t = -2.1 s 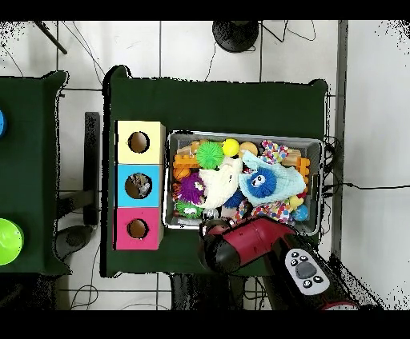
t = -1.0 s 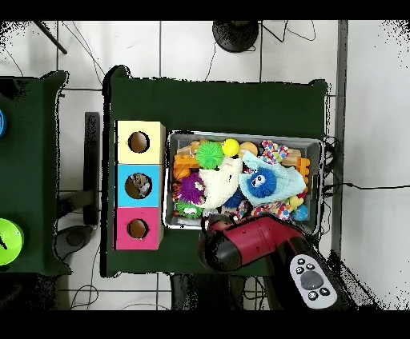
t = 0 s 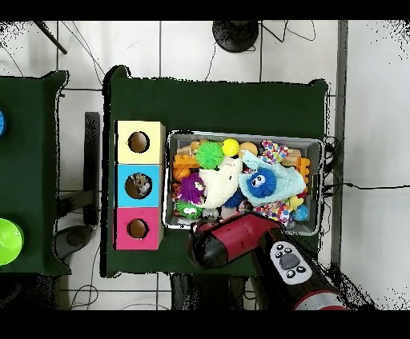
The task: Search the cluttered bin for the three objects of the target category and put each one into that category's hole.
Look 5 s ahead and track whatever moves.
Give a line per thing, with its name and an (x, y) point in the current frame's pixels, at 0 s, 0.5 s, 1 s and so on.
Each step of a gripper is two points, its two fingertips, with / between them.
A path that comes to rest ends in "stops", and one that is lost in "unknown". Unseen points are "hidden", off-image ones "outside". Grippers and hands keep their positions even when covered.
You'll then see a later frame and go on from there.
gripper: (203, 221)/(215, 218) (205, 220)/(217, 217) (206, 217)/(217, 214) (205, 218)/(216, 214) (205, 218)/(216, 214) (211, 216)/(211, 216) (212, 215)/(212, 215) (220, 209)/(220, 209) (222, 205)/(222, 205) (222, 205)/(222, 205) (219, 206)/(224, 206)

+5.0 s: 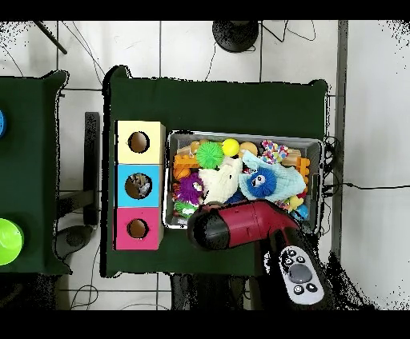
gripper: (219, 206)/(224, 206) (211, 198)/(224, 199) (214, 185)/(227, 188) (221, 189)/(232, 196) (219, 197)/(229, 205) (214, 203)/(224, 210) (212, 207)/(222, 214) (214, 203)/(223, 210) (216, 203)/(222, 207) (219, 204)/(219, 204) (226, 204)/(226, 204)

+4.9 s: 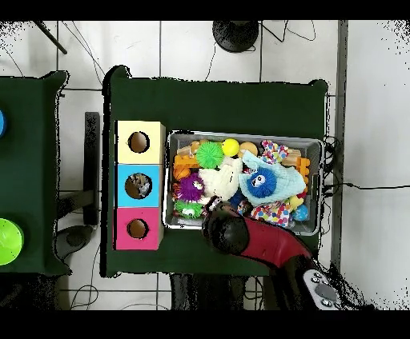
cream cloth: (220, 184) (224, 190) (234, 193) (235, 195) (243, 198) (250, 195) (256, 190) (258, 189) (265, 186) (274, 181) (272, 177)
gripper: (225, 204)/(225, 204) (241, 204)/(241, 204) (249, 202)/(249, 202) (250, 201)/(250, 201) (254, 208)/(254, 208) (269, 197)/(269, 197) (276, 188)/(276, 188) (278, 186)/(278, 186) (284, 187)/(284, 187) (297, 184)/(297, 184) (292, 174)/(306, 180)

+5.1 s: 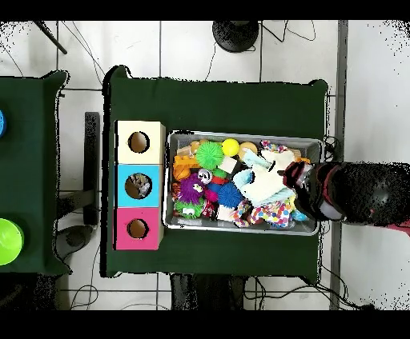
gripper: (291, 173)/(306, 180) (291, 170)/(306, 176) (264, 162)/(280, 165) (223, 179)/(239, 178) (202, 187)/(216, 182) (180, 195)/(189, 184) (174, 197)/(181, 186) (196, 193)/(205, 183) (203, 195)/(212, 185) (198, 195)/(207, 185) (207, 197)/(217, 188)

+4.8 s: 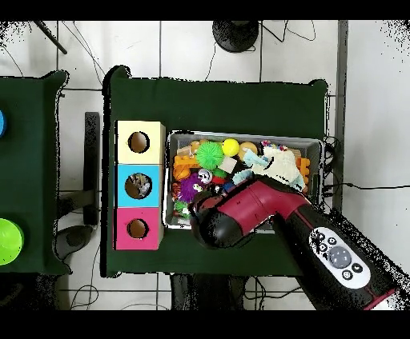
gripper: (200, 196)/(209, 186) (211, 197)/(221, 189) (214, 193)/(224, 185) (204, 189)/(213, 180) (195, 190)/(204, 181) (195, 192)/(204, 183) (201, 191)/(211, 183) (207, 194)/(216, 185) (208, 202)/(217, 193) (207, 208)/(214, 198) (202, 213)/(209, 203)

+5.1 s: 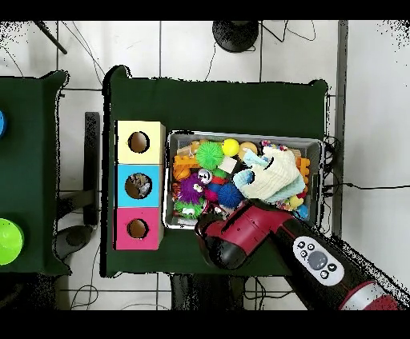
gripper: (202, 214)/(208, 204) (194, 212)/(200, 202) (195, 214)/(201, 204) (198, 211)/(204, 202) (211, 205)/(219, 196) (212, 201)/(221, 193) (201, 196)/(210, 187) (196, 197)/(204, 187) (196, 202)/(203, 192) (204, 205)/(211, 195) (215, 210)/(221, 199)

